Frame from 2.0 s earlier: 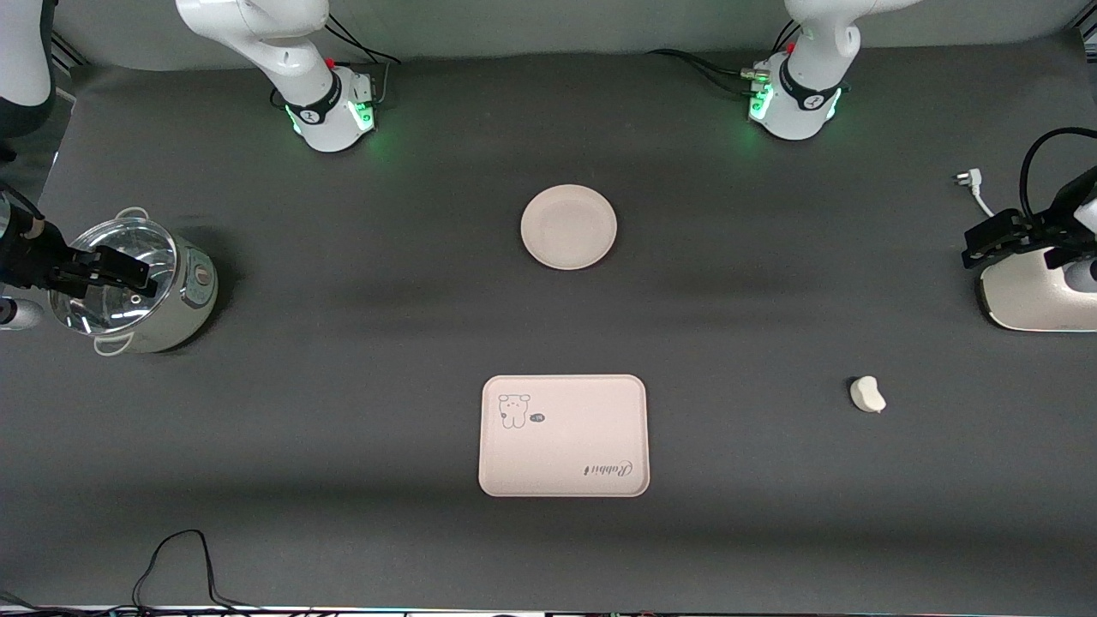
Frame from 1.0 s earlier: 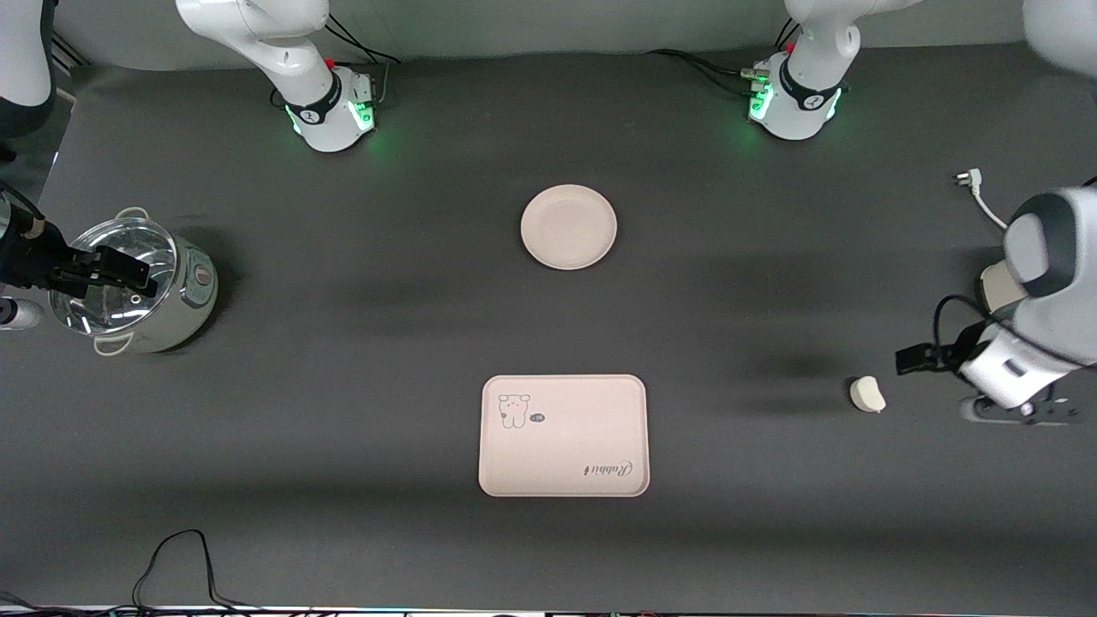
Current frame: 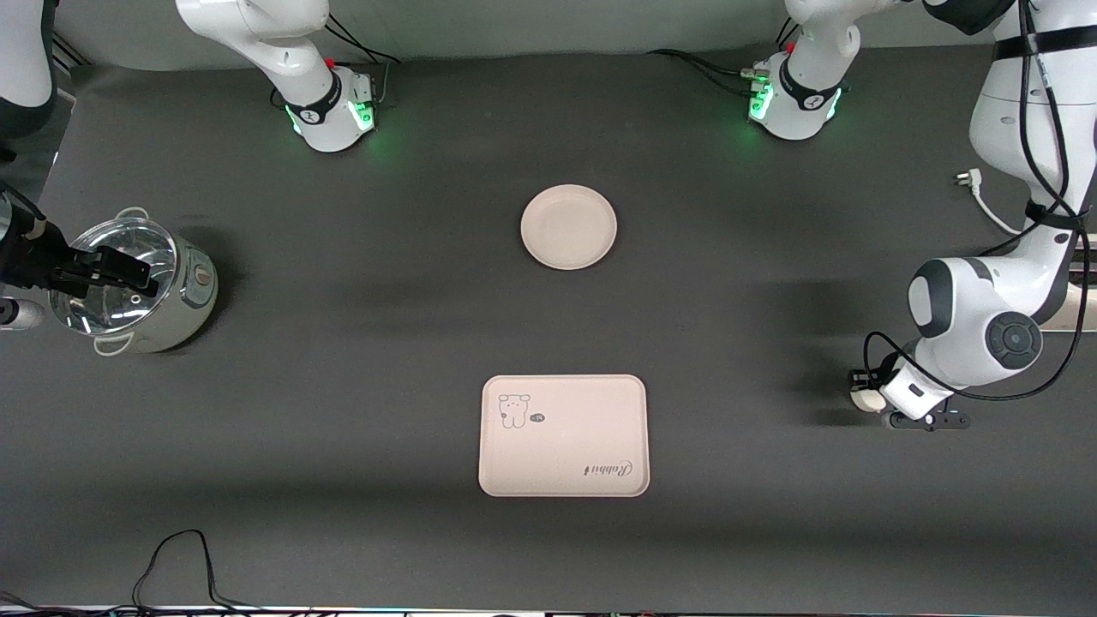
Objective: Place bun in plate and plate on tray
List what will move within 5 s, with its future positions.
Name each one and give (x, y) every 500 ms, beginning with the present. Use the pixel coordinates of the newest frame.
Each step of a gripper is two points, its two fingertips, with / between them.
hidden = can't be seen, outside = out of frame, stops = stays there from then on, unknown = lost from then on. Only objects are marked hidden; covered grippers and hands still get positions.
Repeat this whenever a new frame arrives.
white bun: (867, 394) (854, 382) hidden hidden hidden hidden hidden hidden (559, 242) stops
robot's left gripper: (852, 387)/(874, 386) (844, 370)/(850, 370) (684, 256)/(689, 256) (584, 216)/(587, 215) (569, 222)/(573, 222) (555, 225)/(589, 219) (557, 232)/(599, 226) (563, 264)/(611, 259) (736, 333)/(799, 334) (902, 308)/(976, 312) (936, 298)/(1007, 302)
robot's right gripper: (88, 291)/(152, 290) (90, 289)/(154, 288) (90, 289)/(154, 288) (90, 289)/(154, 288) (90, 289)/(154, 288) (90, 289)/(154, 288) (90, 289)/(154, 288) (102, 283)/(166, 281) (221, 259)/(285, 255) (423, 165)/(484, 157) (477, 155)/(535, 145)

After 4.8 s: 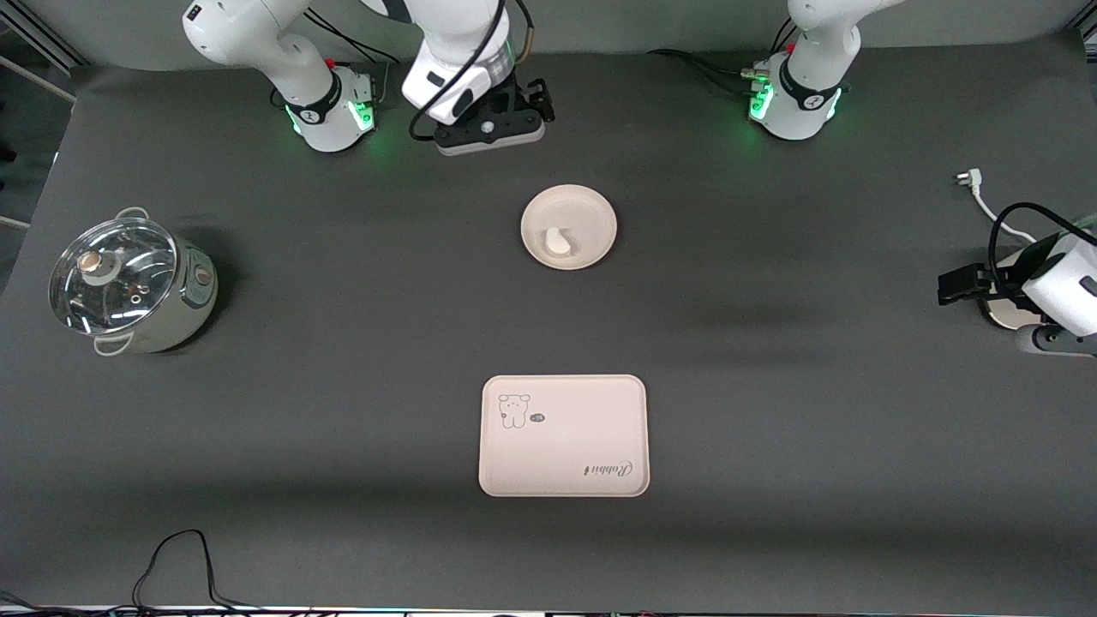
white bun: (559, 242) (559, 242) (559, 242) (559, 242) (559, 242) (559, 242) (559, 242) (563, 242) (568, 242) (560, 258) (550, 276)
round cream plate: (569, 226) (569, 226) (569, 226) (569, 226) (569, 226) (569, 226) (569, 226) (575, 226) (582, 226) (574, 241) (564, 257)
robot's left gripper: (943, 298)/(1014, 301) (916, 296)/(988, 301) (917, 291)/(987, 296) (909, 267)/(978, 272) stops
robot's right gripper: (472, 146)/(531, 135) (483, 175)/(535, 166) (492, 209)/(535, 202) (500, 236)/(539, 232) (500, 235)/(537, 229) (505, 230)/(541, 224) (521, 230)/(530, 229) (525, 230)/(527, 230) (531, 230)/(533, 229) (506, 237)/(508, 236) (508, 267)/(509, 266)

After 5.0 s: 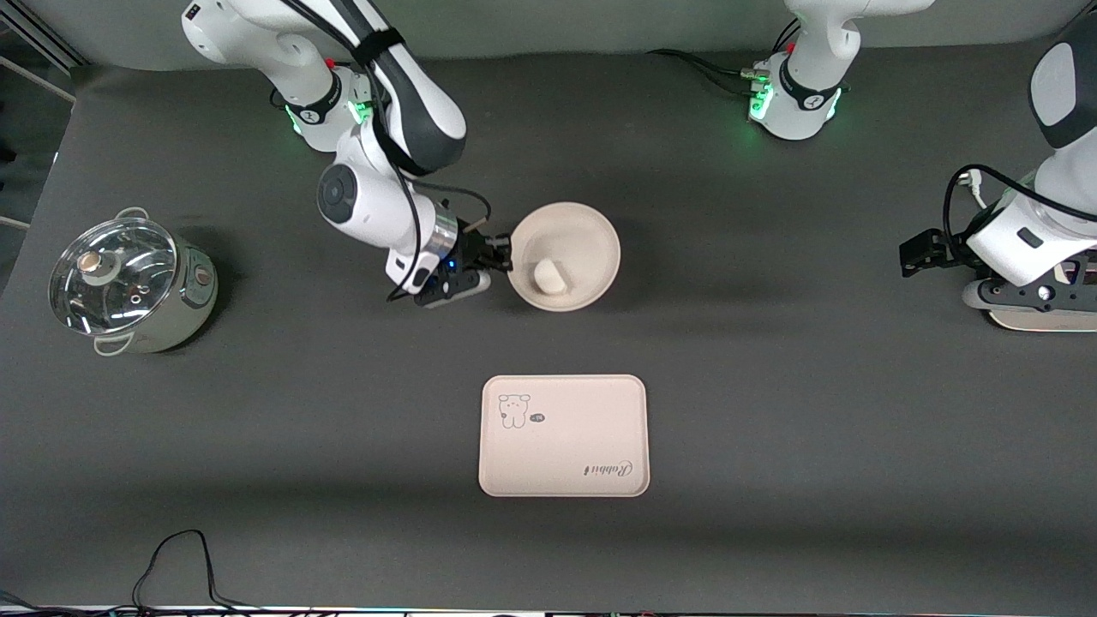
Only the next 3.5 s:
white bun: (550, 276) (551, 347) (552, 418) (550, 430) (549, 440) stops
round cream plate: (564, 257) (566, 326) (567, 395) (566, 409) (564, 421) stops
robot's right gripper: (508, 267)/(509, 266) (511, 340)/(513, 340) (506, 398)/(508, 397) (510, 420)/(512, 420) (510, 420)/(512, 420) (498, 420)/(526, 420) (385, 388)/(438, 391) (172, 276)/(236, 275)

